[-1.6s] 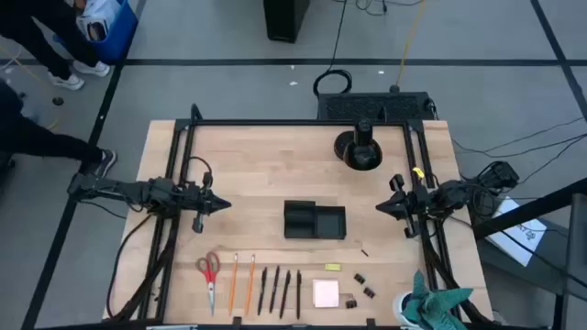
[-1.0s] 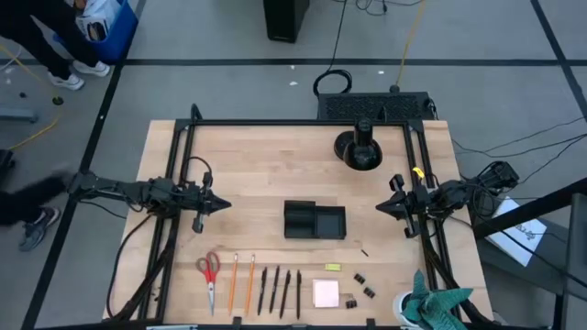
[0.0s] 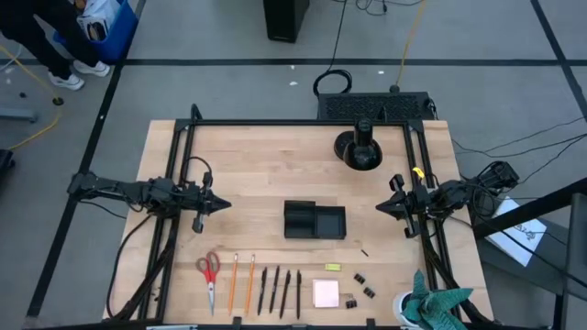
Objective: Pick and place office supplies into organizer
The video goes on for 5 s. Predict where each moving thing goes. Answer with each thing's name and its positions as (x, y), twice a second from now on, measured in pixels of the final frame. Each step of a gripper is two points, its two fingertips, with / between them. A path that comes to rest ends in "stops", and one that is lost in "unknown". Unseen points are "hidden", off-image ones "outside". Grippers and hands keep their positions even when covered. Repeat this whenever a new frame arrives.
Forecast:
robot's left gripper: (232, 205)/(232, 206) (232, 205)/(232, 206) (232, 205)/(232, 206) (232, 205)/(232, 206) (232, 205)/(232, 206) (232, 205)/(232, 205) (229, 200)/(229, 200) (226, 188)/(225, 188) (234, 209)/(234, 210) (246, 254)/(247, 255) (251, 270)/(252, 270)

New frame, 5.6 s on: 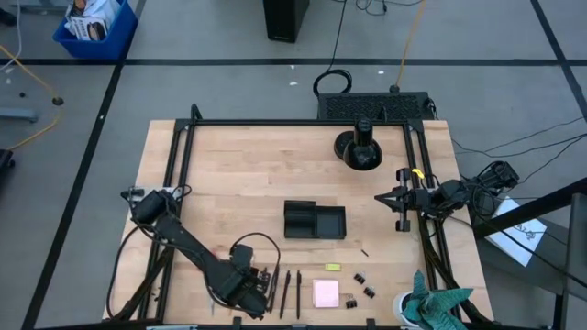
orange pencil: hidden (233, 285) (233, 285) (233, 284) (234, 283) (235, 283) hidden hidden (269, 222) hidden (316, 203)
robot's left gripper: (237, 268)/(248, 272) (231, 268)/(244, 271) (234, 266)/(243, 269) (238, 266)/(243, 268) (244, 265)/(244, 265) (251, 255)/(251, 255) (254, 245)/(254, 246) (267, 223)/(267, 224) (291, 206)/(291, 206) (324, 202)/(324, 203) (323, 197)/(323, 198)

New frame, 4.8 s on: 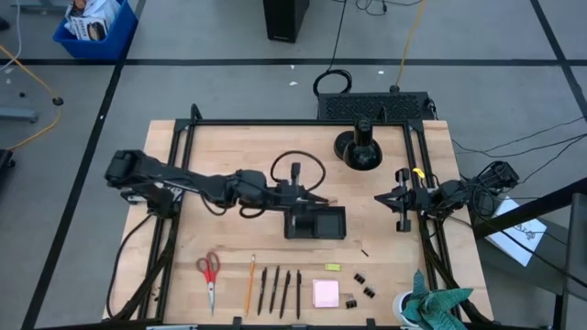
orange pencil: (323, 206) (309, 200) (308, 204) stops
robot's left gripper: (329, 202)/(329, 203) (313, 192)/(313, 193) (317, 194)/(317, 195) (318, 196)/(318, 197) (316, 199)/(316, 200) (315, 196)/(316, 202) (306, 190)/(309, 199) (274, 238)/(281, 245) (257, 265)/(265, 270) (255, 265)/(263, 269) (249, 263)/(257, 267)

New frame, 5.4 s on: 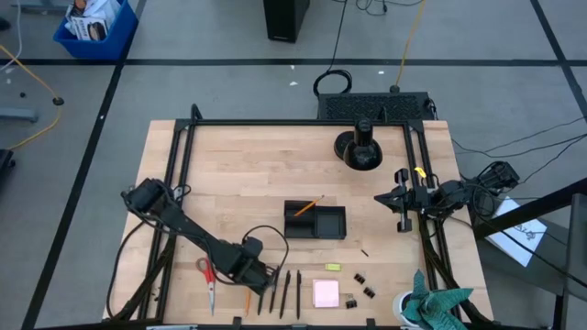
orange pencil: (249, 285) (250, 285) (249, 281) hidden hidden (294, 250) (318, 210) (306, 194) (307, 200) stops
robot's left gripper: (251, 266)/(259, 270) (247, 269)/(255, 274) (253, 270)/(254, 270) (265, 246)/(265, 247) (282, 241)/(282, 241) (309, 245)/(309, 246) (325, 207)/(325, 207) (313, 190)/(313, 190) (316, 197)/(316, 198) stops

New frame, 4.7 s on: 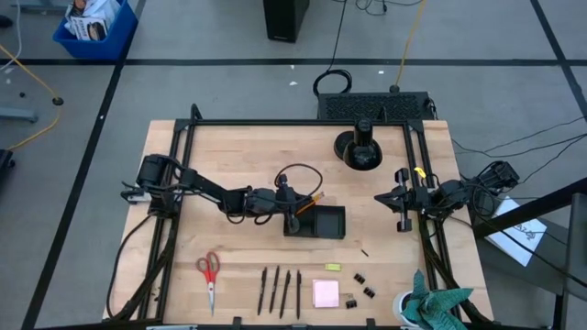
robot's left gripper: (313, 198)/(313, 199) (312, 195)/(314, 202) (299, 198)/(304, 206) (282, 258)/(286, 262) (278, 266)/(280, 269) (267, 280)/(269, 282) (260, 279)/(271, 287) (258, 273)/(268, 279) (261, 275)/(268, 281) (259, 273)/(261, 276) (266, 266)/(268, 267)

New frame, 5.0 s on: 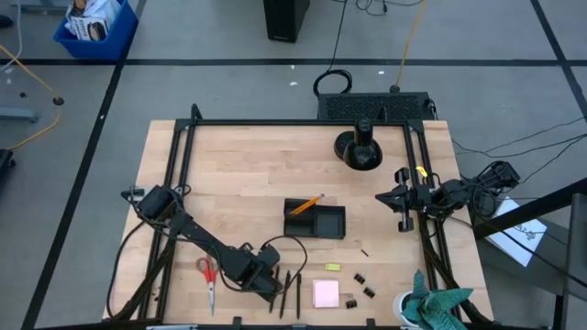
black pen: hidden hidden (296, 247) (300, 230) (304, 213) (307, 200) (305, 203) stops
robot's left gripper: (266, 266)/(268, 267) (273, 254)/(275, 256) (304, 240)/(305, 243) (329, 202)/(329, 204) (334, 196)/(334, 198) (312, 195)/(312, 197) (310, 199)/(310, 201) (308, 202)/(309, 204) stops

